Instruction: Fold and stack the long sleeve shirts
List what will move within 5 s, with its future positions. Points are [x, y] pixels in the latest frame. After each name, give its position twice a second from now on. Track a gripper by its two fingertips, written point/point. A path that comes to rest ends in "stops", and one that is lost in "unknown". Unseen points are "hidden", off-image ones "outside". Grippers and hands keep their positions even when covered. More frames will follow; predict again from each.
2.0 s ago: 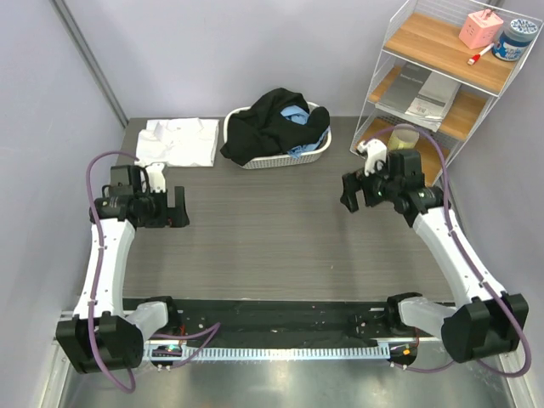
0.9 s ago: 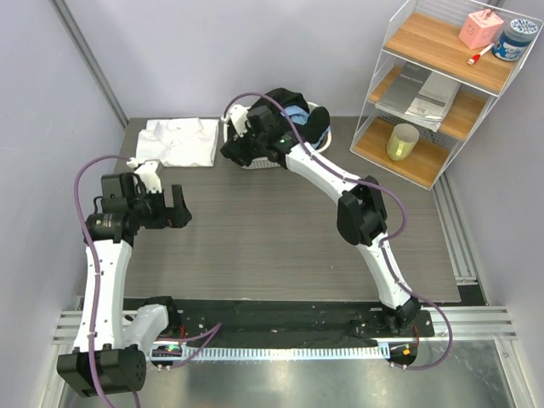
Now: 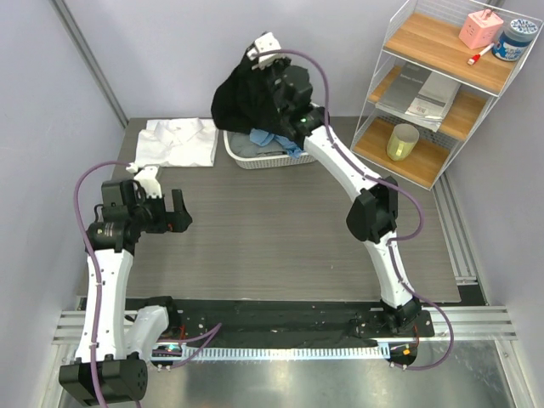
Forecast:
black long sleeve shirt: [262, 97] [274, 61] [314, 66] [308, 145] [263, 218] [272, 225] [280, 232] [285, 231] [291, 225] [289, 227] [288, 230]
robot's left gripper: [161, 218]/[191, 218] [160, 218]/[190, 218] [159, 217]/[189, 216] [159, 217]/[188, 216] [162, 211]/[191, 215] [185, 217]/[205, 235] [207, 253]/[215, 278] [216, 243]/[216, 243] [237, 195]/[237, 195] [239, 186]/[239, 186] [250, 200]/[250, 200]
robot's right gripper: [265, 51]/[266, 50] outside outside outside [307, 139]/[315, 134] [340, 232]/[360, 205] [335, 255]/[345, 231] [330, 255]/[338, 234] [305, 240]/[316, 214] [277, 244]/[282, 231] [298, 190]/[298, 190]

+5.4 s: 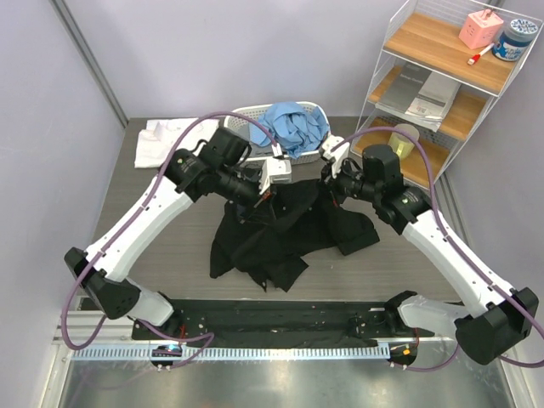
black long sleeve shirt: [287, 231] [286, 230] [285, 227] [285, 227] [285, 227] [285, 220] [296, 222] [304, 220] [306, 216] [299, 201] [277, 179]
robot's left gripper: [276, 224]/[276, 224] [270, 174]/[270, 174] [243, 188]/[261, 199] [253, 225]/[271, 246] [257, 229]/[257, 229] [268, 178]/[268, 178] [248, 147]/[264, 152] [226, 180]/[242, 194] [253, 180]/[262, 194] [232, 158]/[232, 158] [169, 137]/[169, 137]
robot's right gripper: [313, 186]/[313, 185] [320, 226]/[320, 226] [321, 201]/[322, 201] [324, 197]/[324, 197] [325, 198]/[325, 198] [327, 207]/[327, 206] [343, 183]/[343, 182] [346, 152]/[346, 152] [351, 146]/[351, 146] [361, 137]/[362, 136] [377, 115]/[377, 115]

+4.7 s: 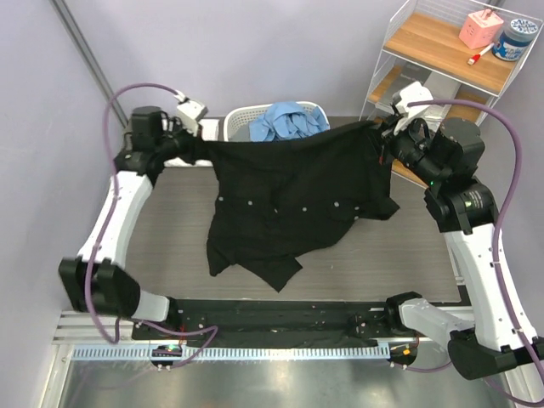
black long sleeve shirt: [295, 193] [267, 170] [279, 155] [271, 225] [265, 232] [266, 230] [266, 230] [266, 230] [266, 231] [269, 234] [271, 236]
robot's left gripper: [210, 146]/[210, 146] [166, 122]/[166, 122] [160, 112]/[160, 112] [179, 235]/[186, 254] [190, 221]/[197, 234] [194, 249]/[197, 256] [203, 231]/[212, 244] [205, 218]/[216, 231] [227, 211]/[236, 229] [271, 238]/[274, 257] [307, 255]/[309, 271]
robot's right gripper: [367, 126]/[367, 126] [371, 97]/[371, 96] [378, 86]/[378, 86] [368, 241]/[375, 216] [346, 224]/[353, 209] [348, 241]/[353, 234] [345, 204]/[357, 194] [336, 212]/[336, 212] [325, 270]/[324, 256] [347, 226]/[356, 215] [348, 236]/[356, 233]

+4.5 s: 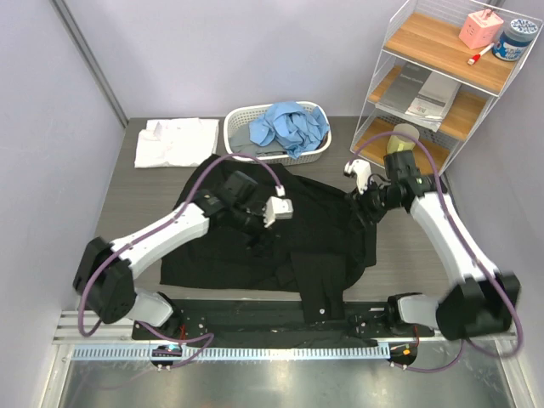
black long sleeve shirt: [269, 234] [271, 236] [273, 239] [275, 241] [276, 245] [278, 252] [278, 255] [278, 263] stops
robot's left gripper: [271, 238]/[275, 257] [307, 255]/[309, 271] [312, 305]/[311, 308] [265, 249]/[266, 262] [214, 246]/[215, 252] [236, 275]/[235, 279] [211, 231]/[212, 234] [204, 271]/[204, 274] [208, 202]/[213, 211] [204, 187]/[212, 195] [200, 193]/[207, 201]
robot's right gripper: [347, 226]/[356, 215] [348, 236]/[356, 234] [351, 238]/[358, 236] [355, 226]/[363, 221] [352, 242]/[359, 234] [358, 238]/[364, 230] [336, 233]/[341, 226] [337, 261]/[340, 251] [309, 195]/[318, 185] [304, 201]/[314, 191] [298, 206]/[307, 196]

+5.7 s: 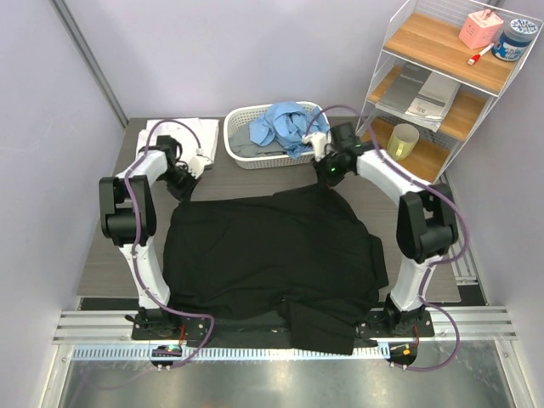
black long sleeve shirt: [276, 261] [277, 255] [276, 255] [275, 255] [275, 254] stops
robot's left gripper: [189, 203]/[189, 203] [182, 211]/[182, 211] [177, 182]/[188, 190] [181, 196]/[189, 202] [186, 191]/[187, 192] [187, 192]/[193, 198] [190, 194]/[190, 194] [188, 181]/[188, 181] [180, 172]/[194, 185] [184, 184]/[193, 192] [188, 184]/[194, 189]
robot's right gripper: [321, 186]/[321, 185] [342, 188]/[342, 188] [337, 173]/[337, 173] [338, 182]/[338, 182] [338, 175]/[338, 175] [338, 174]/[339, 174] [337, 168]/[337, 168] [338, 161]/[340, 160] [341, 164]/[352, 159] [340, 180]/[343, 179] [339, 176]/[342, 175]

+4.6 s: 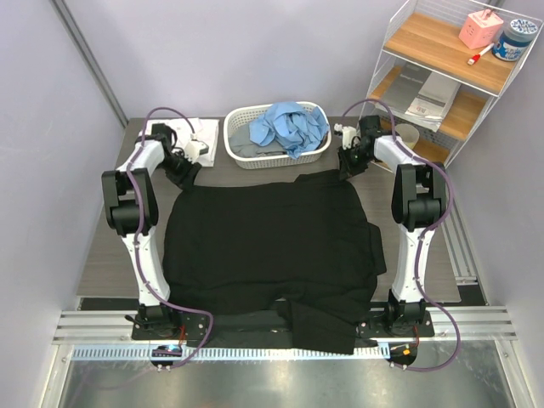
robot's left gripper: [186, 184]/[192, 190] [191, 186]/[193, 188] [193, 178]/[193, 178] [193, 181]/[193, 181] [187, 189]/[187, 189] [183, 228]/[184, 230] [178, 204]/[186, 216] [185, 206]/[196, 218] [187, 215]/[192, 220] [186, 217]/[186, 217] [186, 214]/[188, 217]
robot's right gripper: [341, 179]/[342, 179] [340, 174]/[341, 174] [340, 161]/[340, 161] [341, 168]/[341, 168] [348, 168]/[348, 168] [353, 220]/[355, 218] [339, 187]/[353, 178] [288, 192]/[300, 180] [296, 193]/[296, 193] [307, 161]/[308, 161] [308, 217]/[309, 214]

